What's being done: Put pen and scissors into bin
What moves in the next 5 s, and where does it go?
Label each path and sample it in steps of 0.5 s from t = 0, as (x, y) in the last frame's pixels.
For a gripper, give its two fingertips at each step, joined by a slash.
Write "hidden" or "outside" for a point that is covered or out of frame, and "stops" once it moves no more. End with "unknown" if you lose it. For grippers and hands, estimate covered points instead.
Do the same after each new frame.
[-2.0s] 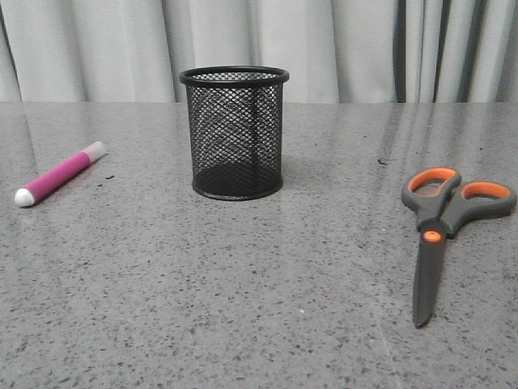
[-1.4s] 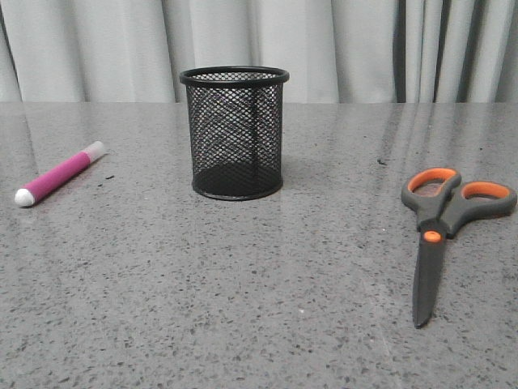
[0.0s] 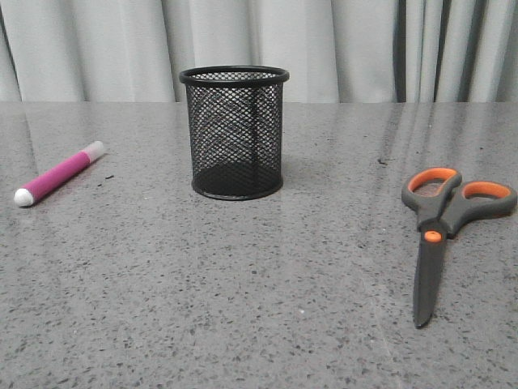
pink pen: (61, 173) (61, 173) (61, 173) (61, 173) (61, 173) (61, 173) (61, 173) (60, 173) (54, 173) (58, 36) (209, 8)
robot's left gripper: outside outside outside outside outside/(13, 96) (47, 149)/(75, 149) (55, 170)/(83, 172) (57, 173)/(80, 175) (69, 176)/(76, 176) outside outside

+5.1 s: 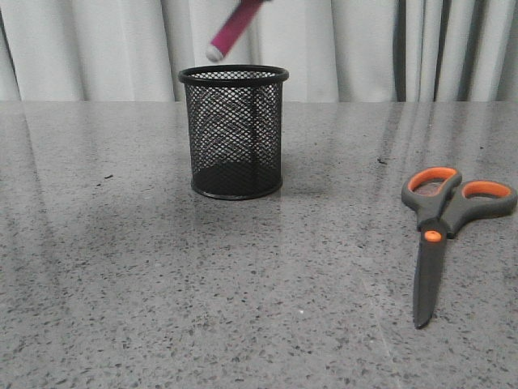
pink pen: (246, 10) (259, 57) (248, 94) (239, 112) stops
robot's left gripper: outside (276, 29)/(285, 29) outside outside outside stops
robot's right gripper: outside outside outside outside outside outside (487, 32)/outside (440, 115)/(505, 117) (430, 188)/(499, 195) (414, 229)/(479, 232) (413, 219)/(477, 223)

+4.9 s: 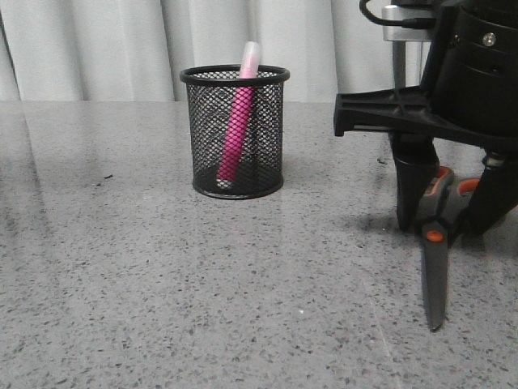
pink pen: (239, 115) (239, 115) (239, 115) (239, 115) (239, 115) (239, 115) (239, 115) (240, 116) (247, 120) (252, 119) (253, 118)
grey and orange scissors: (444, 224) (457, 196) (471, 169) (403, 85) (307, 6) (209, 2) (221, 10) (218, 46) (221, 55) (237, 55) (241, 57)
black mesh bin: (236, 131) (236, 131) (236, 131) (236, 131) (236, 131) (236, 131) (236, 131) (238, 131) (247, 132) stops
robot's right gripper: (412, 221)/(476, 224) (420, 216)/(476, 218) (447, 200)/(478, 199) outside outside outside outside (204, 33)/(222, 35) (202, 37)/(220, 39) (227, 37)/(243, 39) (224, 38)/(240, 40)

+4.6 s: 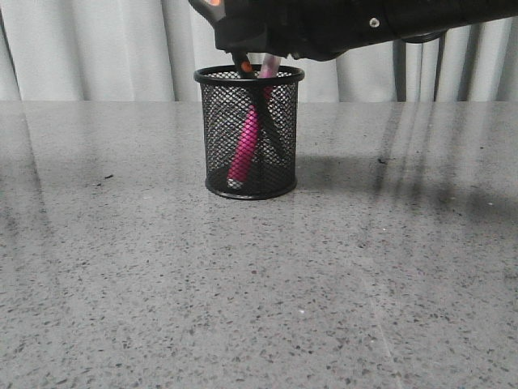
grey and orange scissors: (240, 54) (241, 58) (242, 62) (230, 65) (219, 68) (210, 70) stops
robot's right gripper: (226, 35)/(243, 37) (226, 43)/(243, 43) (225, 45)/(243, 46) (211, 29)/(236, 31) outside outside stops

